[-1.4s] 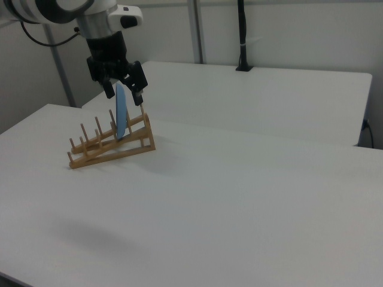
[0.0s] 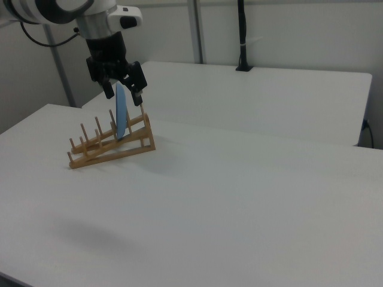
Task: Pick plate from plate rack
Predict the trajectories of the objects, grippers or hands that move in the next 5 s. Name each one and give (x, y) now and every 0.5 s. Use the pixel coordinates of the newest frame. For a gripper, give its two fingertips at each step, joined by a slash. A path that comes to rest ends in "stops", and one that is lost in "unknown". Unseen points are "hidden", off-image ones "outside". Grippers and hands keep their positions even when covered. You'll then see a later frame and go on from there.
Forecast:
blue plate: (121, 111) (121, 111) (121, 111) (121, 111) (121, 111) (121, 111) (121, 111) (121, 111) (122, 112) (118, 102) (116, 95)
gripper: (139, 104)/(113, 98) (141, 106)/(112, 103) (150, 79)/(122, 82) (131, 70)/(107, 73) (129, 78)/(110, 80) (127, 91)/(110, 92) (127, 95)/(112, 96) (128, 98)/(117, 99) (126, 95)/(120, 95) (119, 95)/(117, 95) (119, 88)/(118, 88)

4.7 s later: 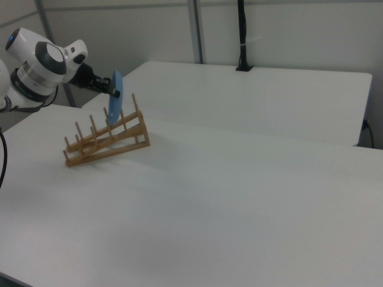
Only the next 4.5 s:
blue plate: (116, 98) (117, 93) (118, 89) (122, 99) (131, 140) (140, 181) (144, 200) (146, 209) (146, 214) (146, 215)
gripper: (119, 95)/(118, 95) (118, 81)/(117, 81) (128, 75)/(127, 75) (135, 93)/(134, 92) (153, 133)/(152, 133) (172, 177)/(170, 177) (177, 203)/(176, 203) (179, 211)/(174, 211) (195, 195)/(165, 189) (166, 144)/(143, 133)

